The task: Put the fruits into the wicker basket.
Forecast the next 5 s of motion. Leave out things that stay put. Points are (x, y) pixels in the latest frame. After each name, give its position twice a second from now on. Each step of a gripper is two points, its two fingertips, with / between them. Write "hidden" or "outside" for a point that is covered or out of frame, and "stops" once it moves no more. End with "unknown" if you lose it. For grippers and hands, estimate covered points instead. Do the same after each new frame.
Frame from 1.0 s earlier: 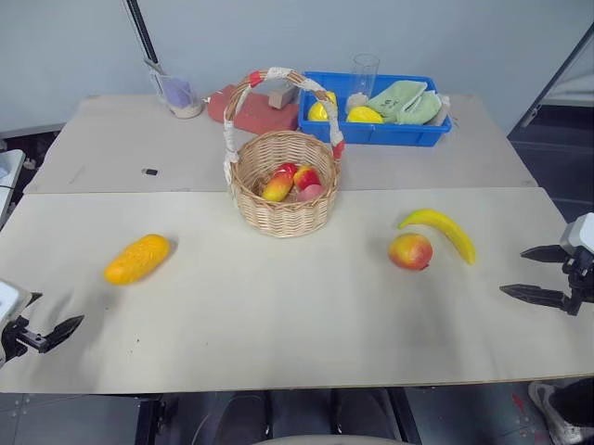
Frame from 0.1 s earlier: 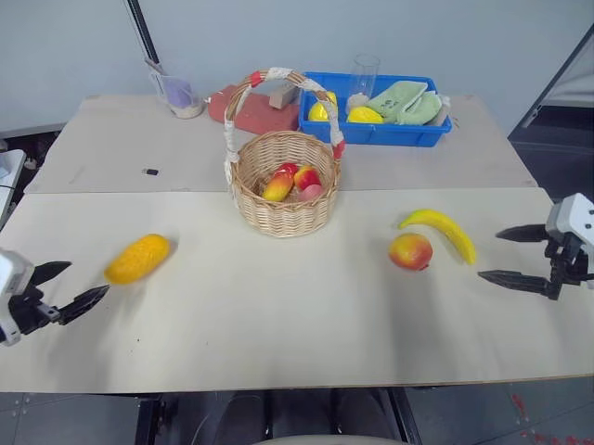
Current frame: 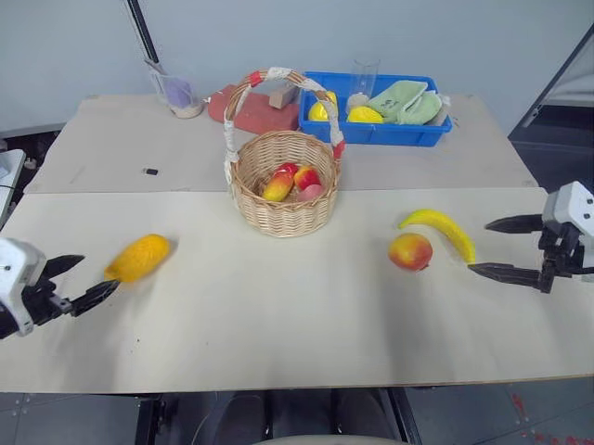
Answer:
yellow-orange mango: (137, 259) (137, 259) (152, 246) (211, 218) (269, 190) (281, 187) (281, 187) (281, 187) (280, 187) (276, 187) (272, 187)
red-yellow pomegranate: (410, 251) (410, 251) (410, 251) (410, 251) (410, 251) (410, 251) (408, 250) (355, 207) (283, 155) (286, 174) (290, 194)
left gripper: (85, 257)/(121, 280) (119, 244)/(149, 265) (139, 240)/(168, 257) (205, 193)/(230, 219) (271, 145)/(293, 181) (288, 202)/(296, 250) (283, 221)/(290, 271) (252, 210)/(268, 256) (230, 203)/(253, 247) (253, 212)/(271, 260) (276, 220)/(289, 273)
right gripper: (484, 227)/(467, 266) (404, 212)/(402, 269) (398, 215)/(396, 270) (405, 193)/(392, 244) (412, 170)/(387, 219) (428, 211)/(404, 248) (421, 234)/(399, 263) (368, 197)/(343, 223) (325, 155)/(296, 177) (399, 193)/(369, 212) (473, 231)/(443, 248)

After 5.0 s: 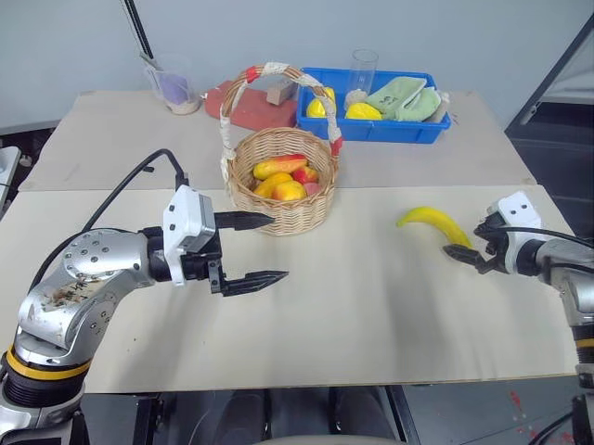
yellow-orange mango: (272, 187) (272, 187) (272, 187) (272, 187) (272, 187) (272, 187) (271, 186) (270, 184) (303, 181) (374, 174) (371, 174)
red-yellow pomegranate: (290, 194) (290, 194) (290, 194) (290, 194) (290, 194) (290, 194) (288, 193) (284, 192) (314, 197) (382, 190) (380, 190)
yellow banana: (444, 229) (422, 227) (341, 202) (275, 156) (281, 164) (283, 167) (282, 167) (279, 167) (307, 163) (383, 159) (381, 159)
wicker basket: (284, 168) (284, 168) (284, 168) (284, 168) (284, 168) (284, 168) (282, 166) (277, 162) (316, 164) (393, 159) (390, 159)
left gripper: (276, 220)/(289, 273) (268, 218)/(282, 269) (229, 204)/(252, 250) (206, 181)/(236, 224) (208, 173)/(239, 215) (212, 175)/(243, 217) (219, 181)/(248, 224) (224, 181)/(251, 223) (230, 172)/(258, 218) (238, 171)/(265, 215) (157, 228)/(189, 259)
right gripper: (473, 231)/(443, 248) (452, 233)/(440, 240) (371, 207)/(361, 215) (306, 163)/(295, 170) (310, 151)/(290, 164) (333, 148)/(306, 168) (345, 136)/(319, 154) (322, 135)/(315, 139) (360, 139)/(354, 144) (437, 144)/(432, 147) (478, 189)/(445, 217)

